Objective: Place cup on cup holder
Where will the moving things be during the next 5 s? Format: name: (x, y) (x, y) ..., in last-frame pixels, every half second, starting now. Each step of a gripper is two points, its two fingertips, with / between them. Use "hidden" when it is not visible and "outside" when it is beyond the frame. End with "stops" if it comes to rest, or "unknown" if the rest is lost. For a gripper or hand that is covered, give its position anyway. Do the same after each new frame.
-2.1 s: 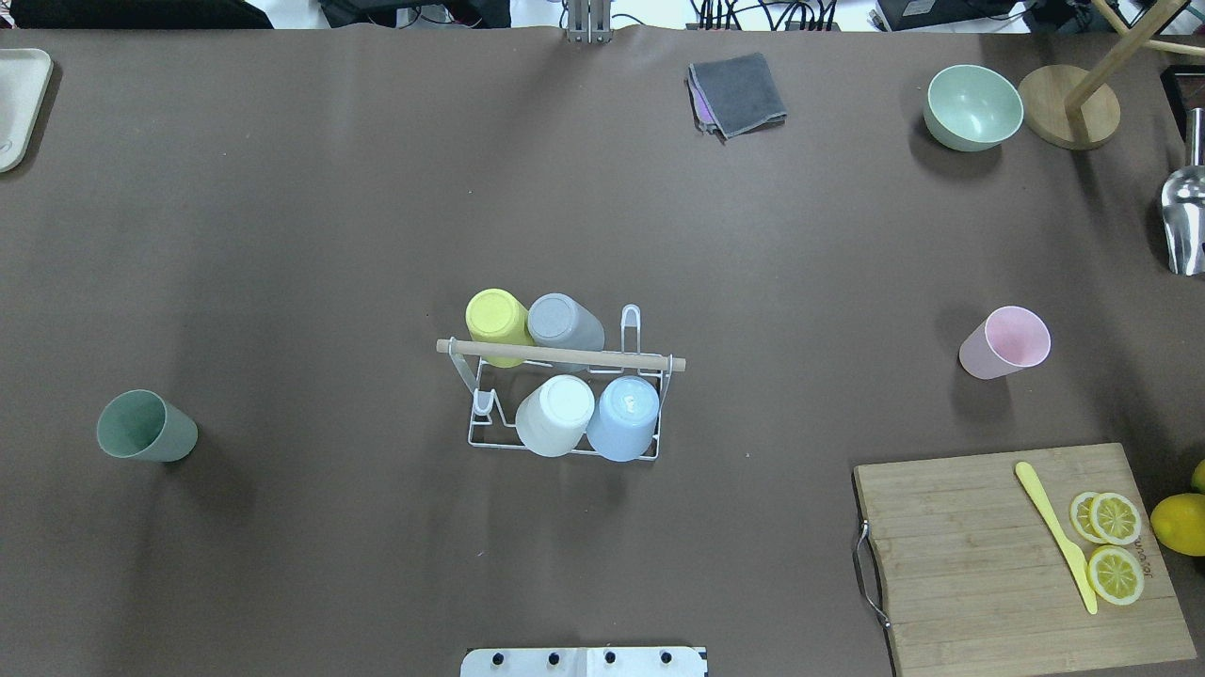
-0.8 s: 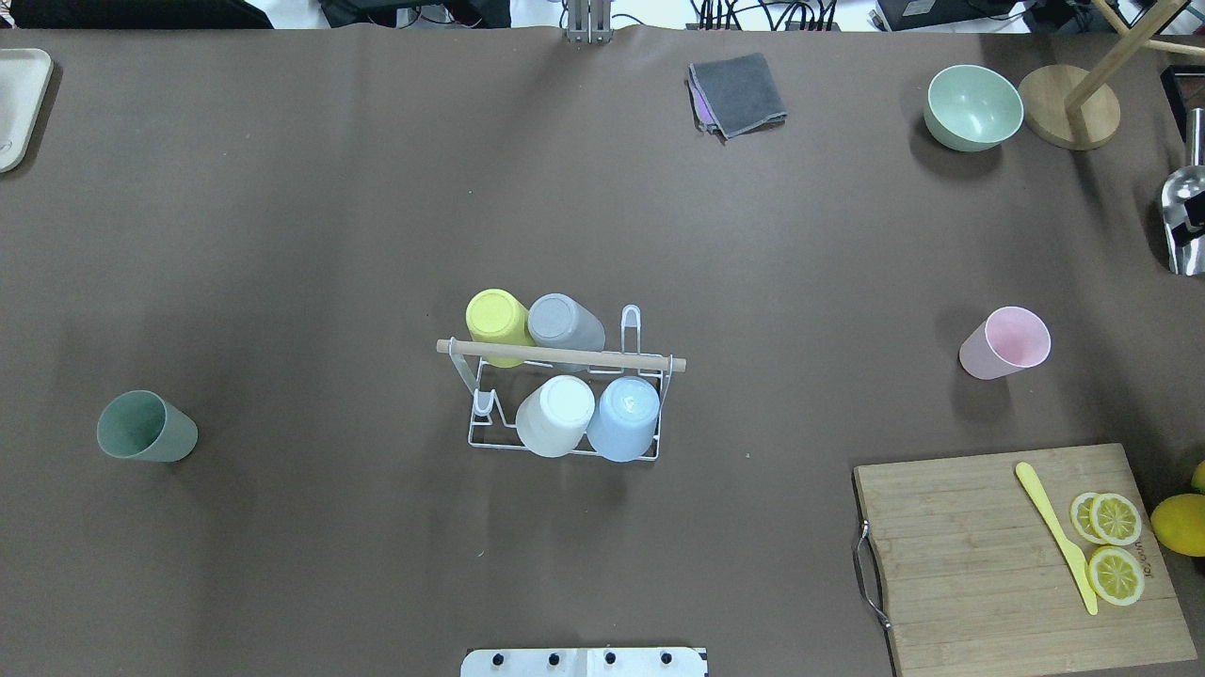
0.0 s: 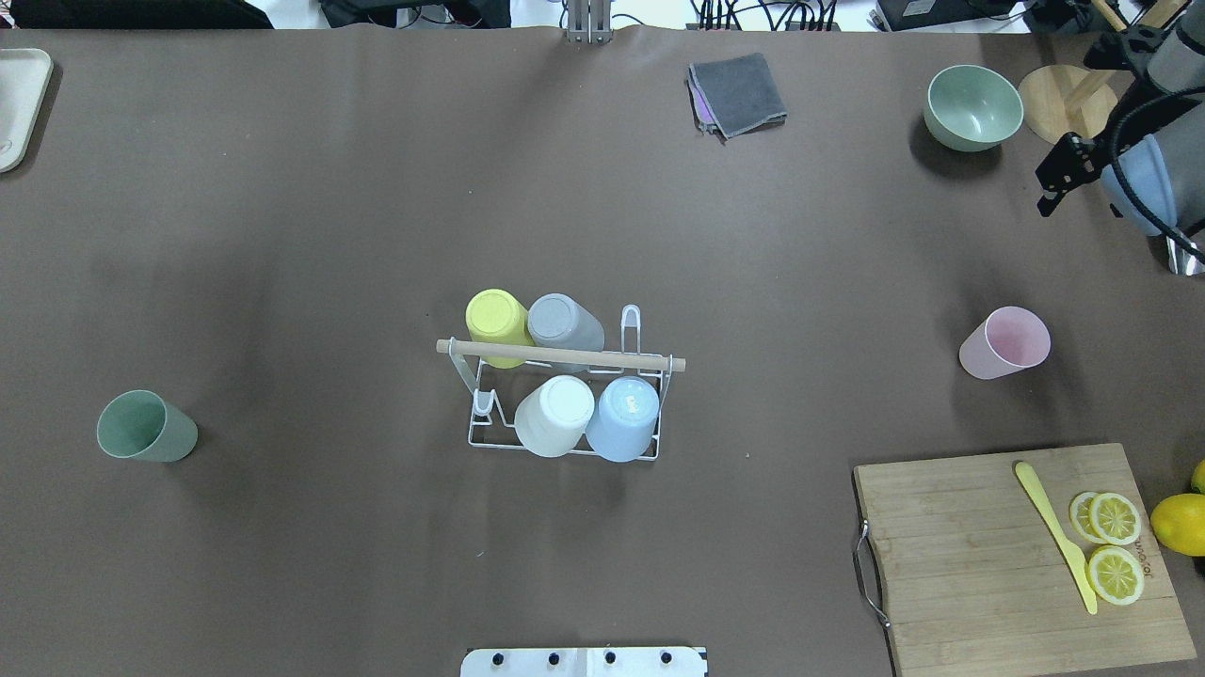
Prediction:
pink cup: (1005, 342) (1005, 342) (1005, 342) (1005, 342) (1005, 342) (1005, 342) (1005, 342) (1008, 342) (1012, 342) (1011, 339) (1009, 306)
robot's left gripper: outside outside outside/(6, 138) outside/(32, 150) outside/(74, 171) (62, 235)/(139, 226) (112, 281)/(187, 270) (136, 323)/(210, 313) (126, 342)/(201, 332) (140, 372)/(215, 365) (124, 387)/(199, 379)
robot's right gripper: (1054, 210)/(1124, 209) (1005, 224)/(1076, 216) (979, 266)/(1049, 257) (974, 289)/(1044, 280) (971, 306)/(1041, 300) (968, 322)/(1037, 318) (972, 337)/(1041, 332) (978, 344)/(1042, 338) (979, 347)/(1039, 341) (981, 347)/(1031, 342) (982, 309)/(1031, 305)

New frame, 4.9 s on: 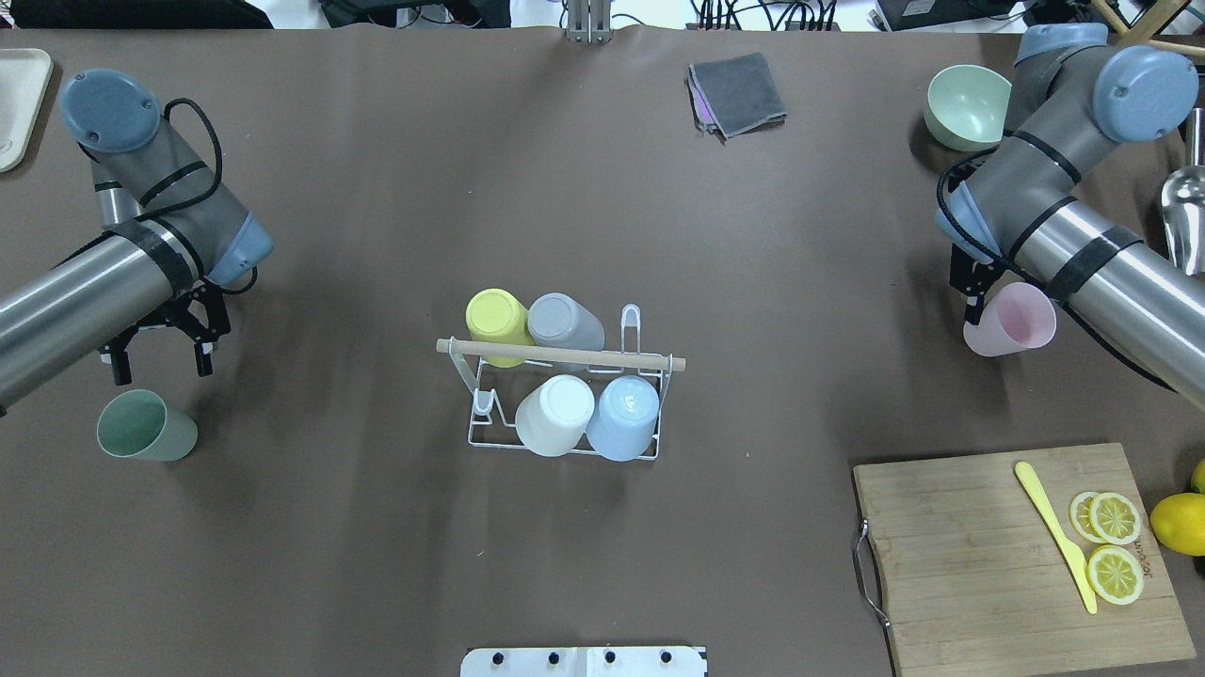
pink cup: (1011, 320) (1004, 274) (998, 239) (970, 194) (936, 169) (900, 151) (876, 133) (860, 127) (801, 147) (758, 188) (716, 206)
robot's left gripper: (130, 384)/(205, 376) (112, 393)/(188, 385) (99, 399)/(176, 392) (101, 401)/(178, 393) (102, 401)/(178, 393) (98, 404)/(175, 395) (107, 408)/(183, 399) (116, 415)/(193, 405) (116, 425)/(182, 417) (120, 437)/(174, 430) (119, 424)/(172, 417)
robot's right gripper: (981, 324)/(1031, 320) (975, 279)/(1022, 274) (967, 223)/(1006, 223) (951, 183)/(975, 184) (923, 160)/(932, 162) (893, 136)/(886, 138) (878, 120)/(853, 112) (852, 125)/(818, 101) (812, 157)/(776, 117) (767, 210)/(738, 158) (730, 230)/(705, 174)

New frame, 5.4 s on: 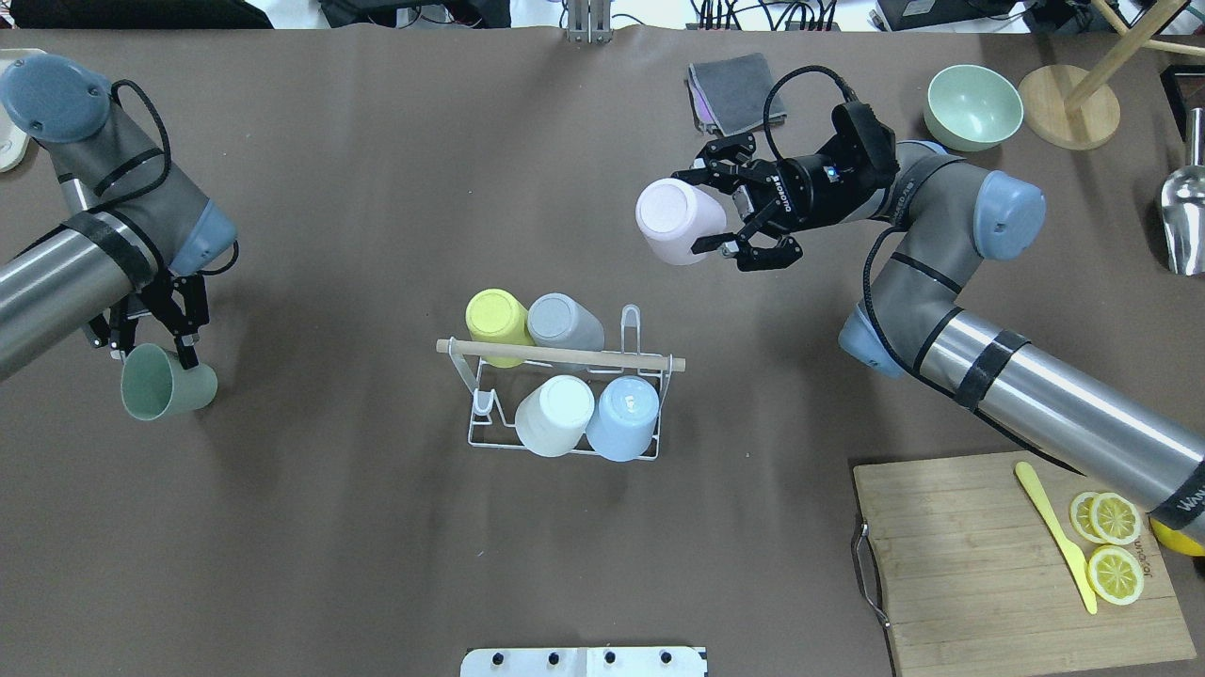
pink cup: (682, 220) (644, 244) (630, 271) (633, 305) (638, 319) (634, 325) stops
green cup: (168, 384) (186, 310) (183, 247) (179, 159) (199, 103) (263, 54) (287, 14) (291, 30) (334, 107) (398, 216) (433, 271)
robot's left gripper: (141, 379)/(189, 370) (163, 296)/(205, 284) (157, 214)/(196, 200) (157, 144)/(194, 131) (171, 102)/(205, 98) (242, 63)/(276, 60) (270, 10)/outside (255, 33)/(272, 14) (303, 109)/(318, 97) (364, 207)/(387, 211) (410, 295)/(442, 309)
robot's right gripper: (692, 246)/(669, 187) (651, 276)/(629, 217) (637, 311)/(613, 252) (650, 338)/(626, 279) (652, 344)/(628, 285) (657, 339)/(629, 271) (667, 329)/(635, 249) (706, 291)/(673, 211) (781, 255)/(738, 197) (837, 181)/(808, 182) (846, 170)/(855, 217)

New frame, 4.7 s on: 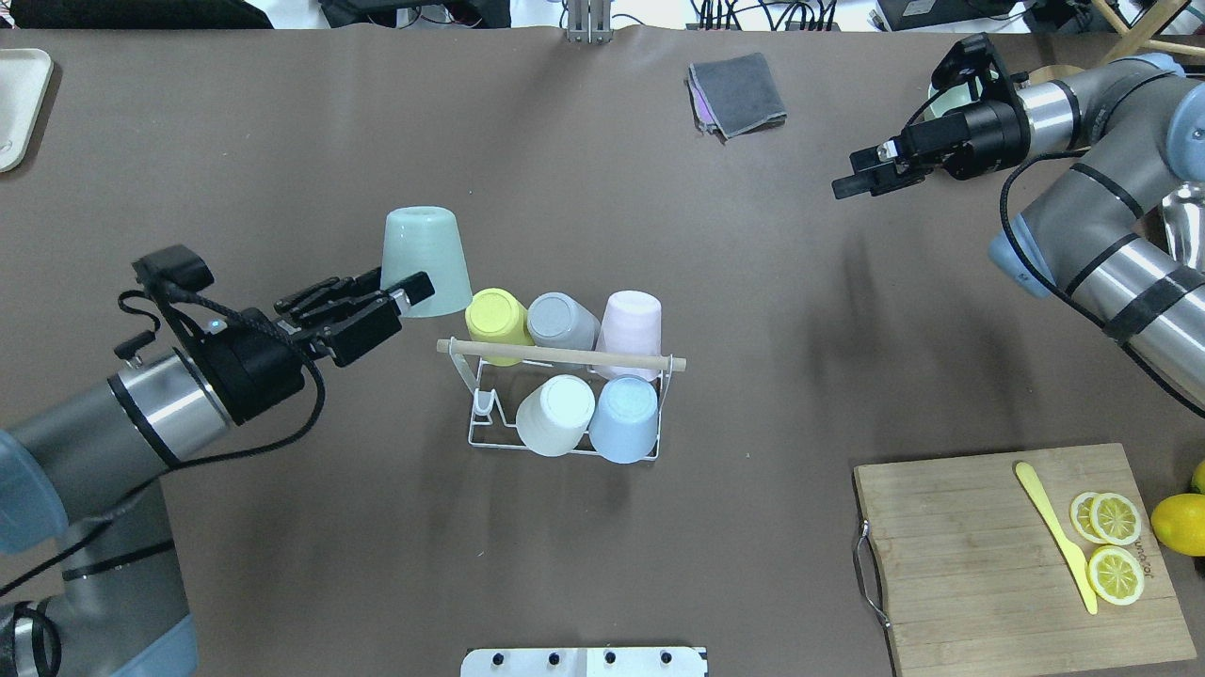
green cup: (425, 263) (439, 277) (450, 281) (454, 307) (462, 349) (468, 354) (467, 352) (469, 365) (485, 402) stops
robot's left gripper: (395, 267)/(423, 278) (411, 294)/(445, 309) (419, 290)/(456, 306) (422, 327)/(461, 344) (430, 356)/(470, 373) (438, 361)/(478, 379) (437, 359)/(478, 375) (403, 348)/(464, 366) (393, 338)/(455, 354) (336, 238)/(397, 255) (241, 206)/(307, 225)
robot's right gripper: (849, 166)/(834, 190) (845, 190)/(873, 243) (897, 236)/(953, 274) (991, 243)/(1059, 244) (1073, 284)/(1137, 278) (1196, 304)/outside outside outside outside outside outside

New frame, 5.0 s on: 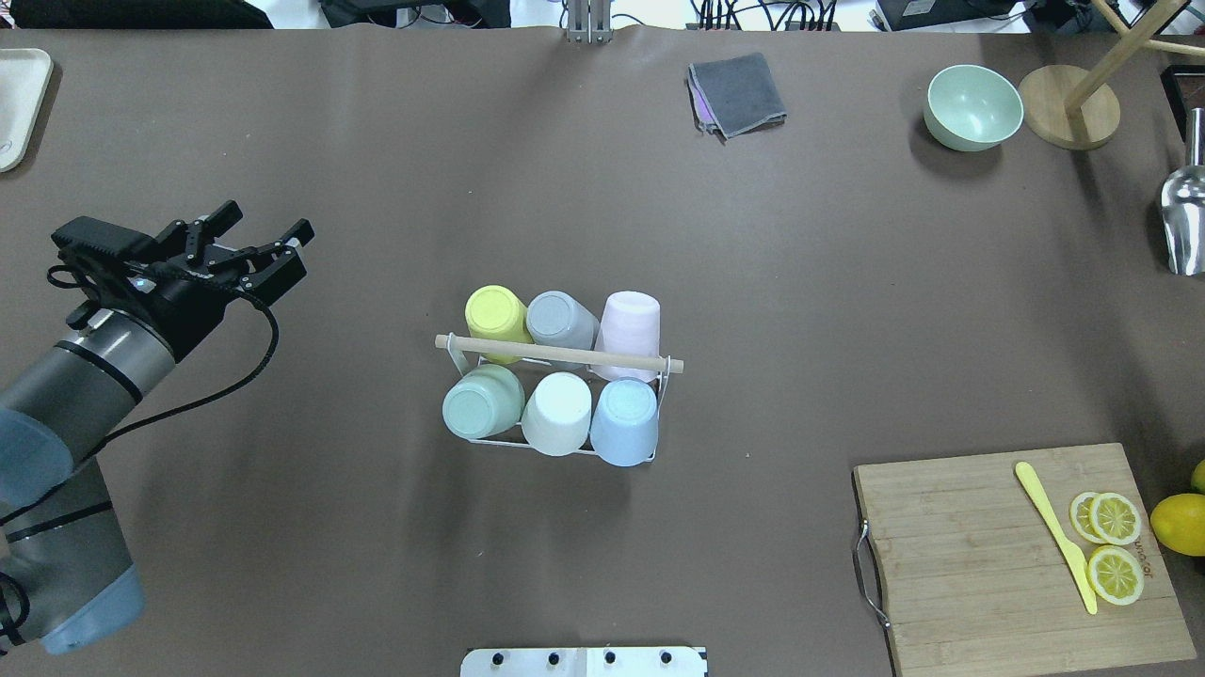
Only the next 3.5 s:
robot's left gripper: (242, 206)/(308, 225) (177, 202)/(243, 221) (80, 196)/(153, 217) outside outside outside outside outside

